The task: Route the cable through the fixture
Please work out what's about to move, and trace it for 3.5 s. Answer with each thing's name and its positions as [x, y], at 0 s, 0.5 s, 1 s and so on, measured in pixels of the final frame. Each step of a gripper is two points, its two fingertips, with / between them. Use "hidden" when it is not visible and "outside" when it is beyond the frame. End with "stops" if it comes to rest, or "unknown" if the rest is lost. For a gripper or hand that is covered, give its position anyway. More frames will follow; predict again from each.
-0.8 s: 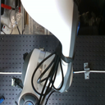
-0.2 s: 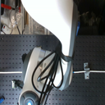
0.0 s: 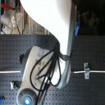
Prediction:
robot's right gripper: [39, 44]/[40, 43] [36, 42]/[36, 41] [31, 42]/[31, 41] [25, 44]/[25, 43] [22, 42]/[23, 41] [23, 42]/[24, 41] [25, 41]/[25, 40] [24, 42]/[25, 41]

